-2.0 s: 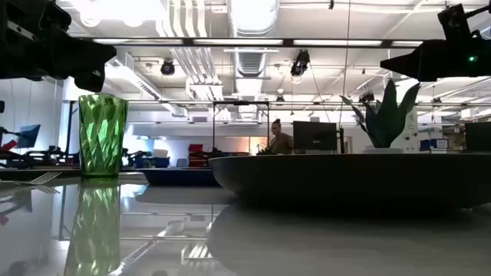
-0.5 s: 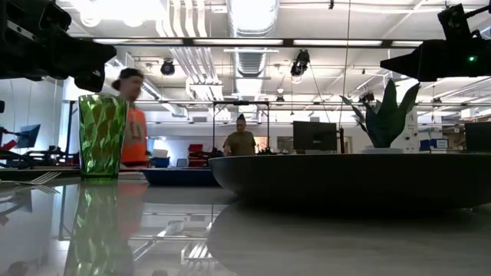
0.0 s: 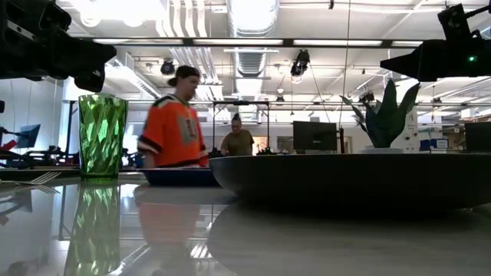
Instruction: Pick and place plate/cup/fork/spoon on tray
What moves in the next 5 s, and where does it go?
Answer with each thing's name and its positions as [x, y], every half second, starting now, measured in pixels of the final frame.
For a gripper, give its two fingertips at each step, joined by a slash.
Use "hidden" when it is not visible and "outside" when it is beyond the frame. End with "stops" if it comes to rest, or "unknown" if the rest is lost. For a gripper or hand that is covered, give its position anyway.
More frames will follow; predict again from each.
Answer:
robot's left gripper: [111, 54]/[111, 54] [111, 55]/[111, 55] [104, 1]/[104, 1] outside outside outside outside outside outside stops
robot's right gripper: [379, 83]/[379, 82] [379, 83]/[379, 82] [379, 81]/[379, 82] [381, 72]/[381, 74] [368, 25]/[367, 27] [335, 26]/[335, 27] [379, 63]/[379, 65] [376, 105]/[376, 107] [372, 145]/[374, 150] [371, 177]/[373, 179] [375, 189]/[376, 189]

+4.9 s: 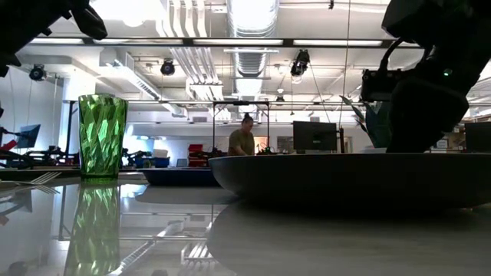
dark round plate: [362, 182] [390, 185] [309, 113] [248, 93] [223, 141] [223, 153] [221, 160] stops
robot's right gripper: [373, 186]/[375, 187] [382, 177]/[383, 178] [336, 116]/[336, 116] [273, 98]/[273, 98] [257, 128]/[257, 128] [261, 143]/[261, 143] [259, 160]/[262, 160] [255, 137]/[263, 138] [249, 88]/[253, 90] [306, 49]/[305, 51] [334, 25]/[334, 25]

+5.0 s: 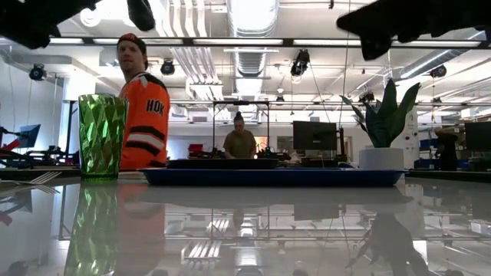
green translucent cup: [102, 136] [102, 136] [102, 136] [102, 136] [102, 136] [102, 136] [102, 136] [102, 136] [102, 136] [91, 133] [164, 105]
robot's left gripper: outside outside outside outside [169, 28]/[169, 28] [110, 76]/[110, 76] [116, 88]/[117, 87] [110, 91]/[116, 88] [104, 109]/[109, 110] [103, 115]/[103, 115] [150, 78]/[150, 78]
robot's right gripper: [334, 25]/[334, 25] [344, 28]/[344, 28] outside outside outside outside outside outside [340, 0]/[340, 0] [340, 1]/[340, 1] outside

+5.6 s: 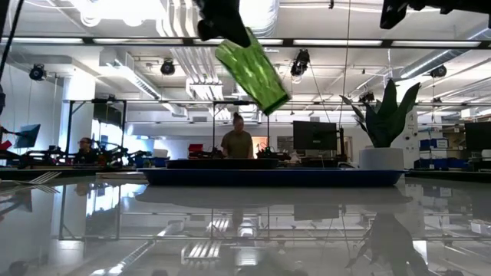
green translucent cup: [252, 71] [291, 87] [291, 101] [288, 101] [285, 101] [311, 71] [307, 89] [302, 109] [301, 121] [300, 133] [299, 136]
robot's left gripper: [249, 44]/[249, 44] [287, 64]/[287, 64] [288, 80]/[288, 80] [293, 55]/[293, 55] [287, 82]/[287, 82] [298, 47]/[298, 47] [305, 73]/[305, 73] [301, 77]/[301, 77] [300, 107]/[300, 107] [301, 107]/[302, 107] [304, 104]/[306, 104]

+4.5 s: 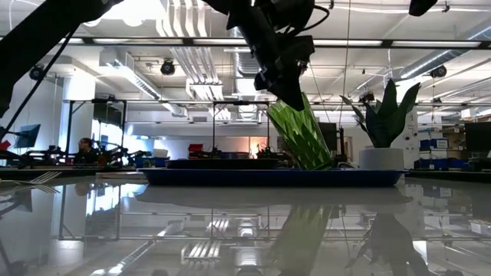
green translucent cup: [300, 133] [299, 136] [311, 133] [315, 133] [319, 134] [322, 134] [322, 134] [321, 135] [319, 135] [317, 136] [309, 138]
robot's left gripper: [301, 107]/[302, 107] [304, 104]/[306, 104] [312, 98]/[314, 97] [314, 95]/[316, 94] [318, 77]/[320, 76] outside outside outside outside stops
robot's right gripper: outside outside outside outside outside [372, 47]/[372, 47] [345, 102]/[345, 102] [338, 129]/[338, 129] [330, 141]/[330, 141] [324, 156]/[324, 156] [315, 164]/[315, 164]

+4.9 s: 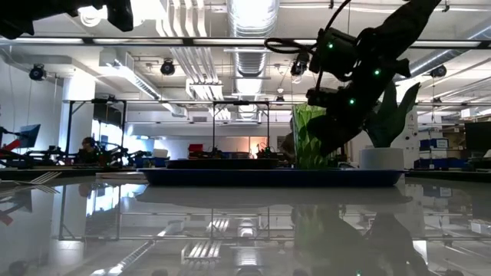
green translucent cup: [311, 138] [303, 140] [295, 140] stops
fork with wooden handle: [21, 182] [21, 182] [21, 182] [21, 182] [21, 182] [21, 182] [21, 182] [21, 182] [58, 155] [118, 111] [178, 67]
robot's left gripper: outside outside outside outside [156, 98]/[158, 95] [58, 147]/[61, 146] [12, 158]/[17, 158] outside outside [17, 170]/[19, 170] [163, 72]/[164, 70]
robot's right gripper: [317, 163]/[317, 163] [310, 163]/[310, 163] [303, 157]/[303, 157] [299, 126]/[299, 126] [321, 76]/[321, 76] [398, 83]/[398, 83] [395, 79]/[395, 79] [392, 79]/[392, 79] [393, 80]/[393, 80] [402, 86]/[402, 86] [408, 82]/[408, 82]

